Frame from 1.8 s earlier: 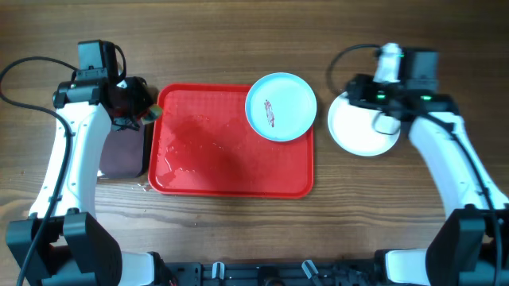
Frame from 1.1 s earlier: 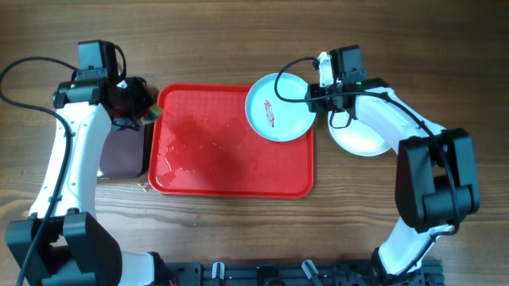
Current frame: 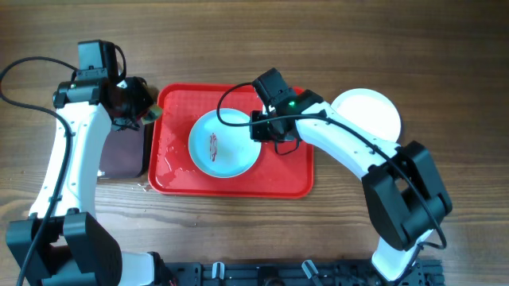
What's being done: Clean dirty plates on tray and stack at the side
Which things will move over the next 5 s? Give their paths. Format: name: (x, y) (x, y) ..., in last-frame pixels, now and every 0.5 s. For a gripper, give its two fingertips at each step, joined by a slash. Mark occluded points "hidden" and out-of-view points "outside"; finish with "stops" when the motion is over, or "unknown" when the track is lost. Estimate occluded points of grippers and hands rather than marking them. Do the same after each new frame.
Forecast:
light blue plate: (224, 143) (216, 138) (209, 133) (207, 134) (206, 138) (205, 143) (204, 145) (203, 138) (200, 146) (200, 142) (202, 131)
green and yellow sponge: (150, 114) (151, 116) (172, 123) (189, 139) (194, 147) (199, 149) (206, 148) (226, 134) (202, 141) (195, 141) (201, 137)
robot's left gripper: (145, 106)/(145, 106) (145, 106)/(145, 106) (166, 123)/(166, 123) (187, 138)/(187, 138) (222, 135)/(222, 135) (192, 144)/(192, 144) (211, 157)/(211, 157) (227, 133)/(227, 133) (189, 131)/(189, 131) (191, 158)/(191, 158) (217, 153)/(217, 153)
robot's right gripper: (256, 133)/(263, 133) (253, 141)/(255, 142) (242, 132)/(243, 132) (241, 133)/(241, 133) (242, 132)/(242, 132) (234, 137)/(234, 137) (237, 136)/(238, 136) (238, 135)/(238, 135) (234, 135)/(235, 135) (234, 138)/(234, 138) (238, 133)/(238, 133)

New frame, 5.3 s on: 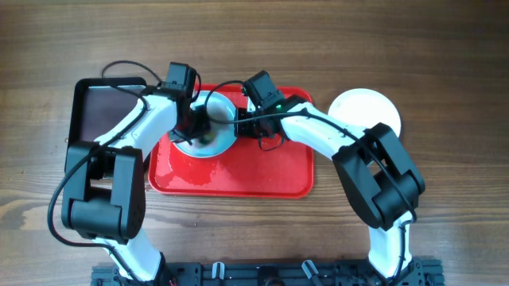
light blue plate: (203, 124) (200, 128) (202, 130) (198, 138) (201, 140) (205, 140) (220, 133) (263, 107) (259, 104) (261, 101) (251, 117)
green and yellow sponge: (205, 135) (181, 138) (224, 114) (199, 130) (186, 128) (178, 117) (173, 110) (179, 120) (189, 121) stops
robot's left gripper: (196, 133)/(196, 133) (176, 134)/(176, 134) (219, 118)/(219, 118) (169, 133)/(169, 133) (196, 105)/(196, 105) (168, 102)/(168, 102) (168, 104)/(168, 104) (174, 118)/(174, 118) (185, 116)/(185, 115) stops
robot's right gripper: (237, 130)/(238, 130) (235, 133)/(235, 133) (238, 131)/(238, 131) (233, 134)/(234, 134) (234, 134)/(234, 134) (229, 135)/(232, 135) (260, 130)/(260, 130) (301, 98)/(302, 98) (283, 98)/(283, 98) (284, 94)/(284, 94) (274, 101)/(274, 101)

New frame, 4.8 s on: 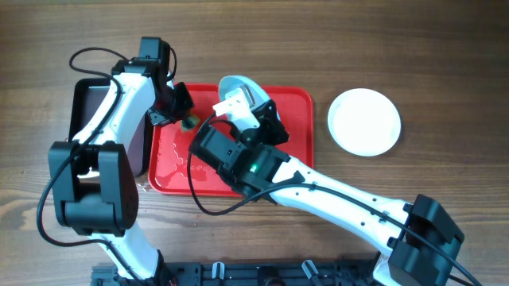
light blue plate: (249, 107) (253, 131) (294, 97) (348, 111) (363, 121) stops
green and yellow sponge: (189, 121) (189, 121) (189, 121) (189, 120) (188, 121) (130, 120) (120, 130) (121, 132) (117, 130) stops
robot's left gripper: (185, 116)/(185, 115) (185, 115)/(185, 115) (185, 115)/(185, 115) (185, 115)/(185, 115) (184, 116)/(184, 116) (124, 112)/(124, 112) (111, 126)/(120, 120) (96, 136)/(129, 113) (80, 110)/(115, 84) stops
robot's right gripper: (272, 102)/(272, 102) (273, 121)/(273, 121) (339, 98)/(339, 98) (408, 122)/(408, 122) (390, 127)/(404, 138) (339, 111)/(355, 117) (321, 117)/(339, 121) (323, 114)/(342, 118) (349, 96)/(379, 96) (363, 119)/(411, 117) (364, 108)/(413, 102)

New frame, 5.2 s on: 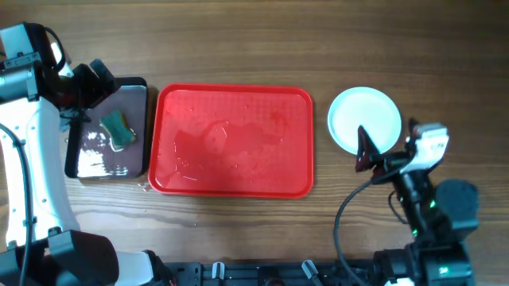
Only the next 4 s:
robot's left gripper: (81, 110)/(116, 84) (81, 111)/(116, 84) (81, 111)/(116, 84) (81, 111)/(116, 84) (69, 90)/(116, 69) (109, 129)/(153, 127) (122, 146)/(165, 147) (125, 151)/(167, 151) (125, 152)/(167, 151)
robot's right gripper: (360, 127)/(407, 119) (349, 152)/(391, 144) stops

